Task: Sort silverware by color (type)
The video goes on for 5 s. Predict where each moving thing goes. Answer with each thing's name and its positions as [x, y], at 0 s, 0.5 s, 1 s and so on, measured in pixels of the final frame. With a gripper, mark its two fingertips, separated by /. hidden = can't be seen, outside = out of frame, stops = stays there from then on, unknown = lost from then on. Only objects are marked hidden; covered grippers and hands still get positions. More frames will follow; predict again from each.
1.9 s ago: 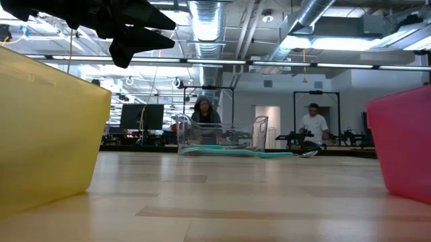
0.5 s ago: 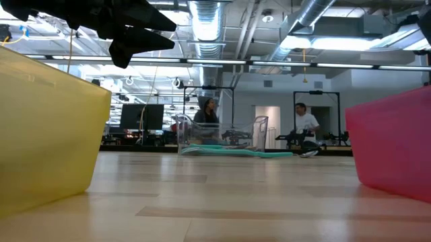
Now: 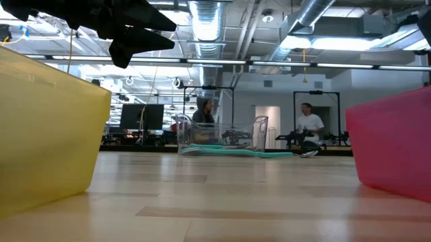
teal-handled spoon: [286, 155] [286, 155] [286, 155] [286, 155] [286, 155] [286, 155] [286, 155] [289, 155] [292, 155] [295, 156] [297, 156]
robot's left gripper: [174, 44]/[175, 30] [174, 44]/[175, 30] [174, 44]/[175, 30] [173, 46]/[175, 32] [173, 46]/[175, 33] [173, 47]/[175, 35] [172, 48]/[175, 37] stops
robot's right gripper: outside outside outside [403, 51]/[382, 58] [311, 59]/[308, 60] [300, 106]/[297, 105] [296, 140]/[290, 137] [288, 154]/[283, 151] [298, 154]/[291, 153] [301, 155]/[293, 154] [288, 141]/[284, 140]

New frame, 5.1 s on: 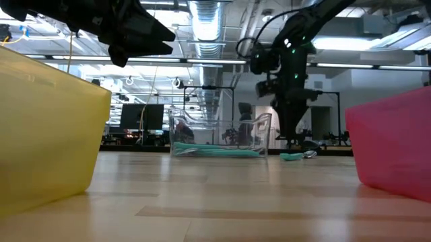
clear plastic bin: [220, 136] [220, 136] [220, 136] [220, 136] [220, 136] [220, 136] [220, 136] [220, 136] [223, 136] [227, 136] [228, 136]
teal-handled spoon: [298, 156] [298, 156] [308, 156] [315, 157] [318, 151] [312, 123] [256, 60] [220, 69] [229, 108] [234, 132] [226, 147]
robot's left gripper: [172, 50]/[174, 40] [171, 51]/[174, 41] [171, 52]/[173, 42] [171, 52]/[174, 41] [171, 53]/[174, 41] [171, 53]/[174, 40] [171, 53]/[174, 39] [170, 55]/[172, 42] [167, 61]/[170, 49] stops
robot's right gripper: [288, 135]/[284, 134] [302, 146]/[292, 144] [311, 162]/[300, 159] [314, 164]/[307, 161] [311, 159]/[308, 158] [302, 122]/[299, 122] [241, 46]/[241, 47] [205, 45]/[207, 45] [219, 95]/[222, 94] [228, 112]/[233, 111] [219, 80]/[229, 80]

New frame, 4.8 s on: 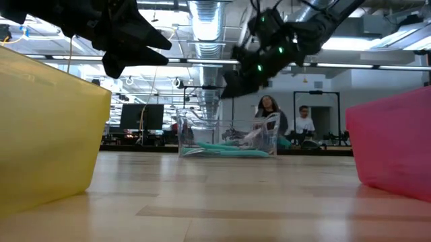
robot's left gripper: [168, 61]/[170, 49] [167, 62]/[170, 49] [166, 64]/[169, 51] [166, 64]/[169, 53] [166, 64]/[169, 52] [166, 65]/[169, 52] [166, 64]/[170, 50] [167, 61]/[171, 47] [160, 74]/[161, 62] [166, 53]/[167, 38] outside
robot's right gripper: [220, 99]/[229, 98] [221, 74]/[223, 74] [213, 127]/[213, 127] [216, 134]/[216, 134] [220, 130]/[220, 130] [207, 108]/[207, 107] [231, 27]/[231, 28] outside outside outside outside/[375, 1]

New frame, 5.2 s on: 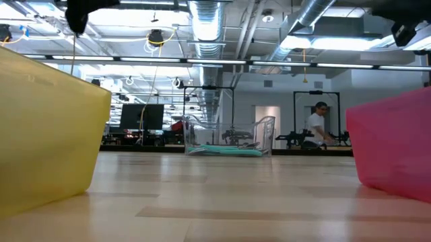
robot's left gripper: outside [106, 32]/[102, 16] [108, 49]/[103, 33] [109, 55]/[105, 42] [109, 58]/[106, 47] stops
robot's right gripper: [375, 7]/[374, 9] [368, 21]/[367, 23] [349, 54]/[348, 56] [337, 64]/[337, 66] [336, 71]/[336, 72] stops

